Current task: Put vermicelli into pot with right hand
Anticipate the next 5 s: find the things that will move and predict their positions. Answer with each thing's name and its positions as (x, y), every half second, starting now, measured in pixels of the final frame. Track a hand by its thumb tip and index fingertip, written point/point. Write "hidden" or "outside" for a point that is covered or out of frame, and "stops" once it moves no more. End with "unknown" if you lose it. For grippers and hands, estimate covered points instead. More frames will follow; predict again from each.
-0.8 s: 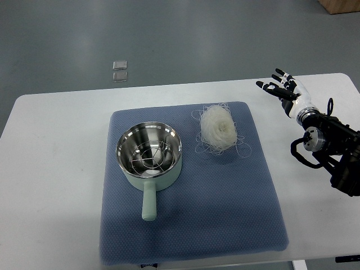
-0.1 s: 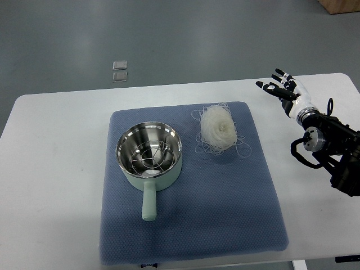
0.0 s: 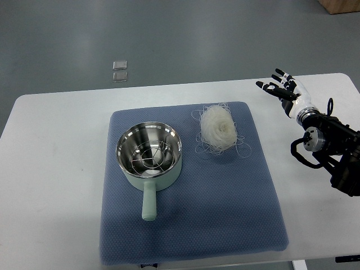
white vermicelli bundle: (218, 128) (218, 128) (218, 128) (218, 128) (218, 128) (218, 128) (218, 129) (215, 125) (212, 121) (204, 118) (172, 115)
right robot hand: (257, 83)/(276, 70) (250, 85)/(268, 66) (244, 86)/(260, 62) (236, 92)/(246, 63) (223, 117)/(209, 85) (228, 136)/(196, 110) (231, 140)/(197, 120) (227, 134)/(199, 115) (224, 128)/(201, 111) (216, 122)/(196, 106) (186, 120)/(162, 98)

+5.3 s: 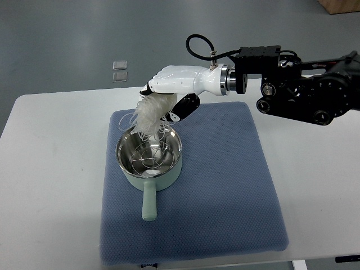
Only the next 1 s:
white vermicelli bundle: (152, 114) (146, 149) (146, 159)
right robot hand: (167, 118)/(141, 93) (166, 142)/(128, 119) (176, 116)/(144, 84)

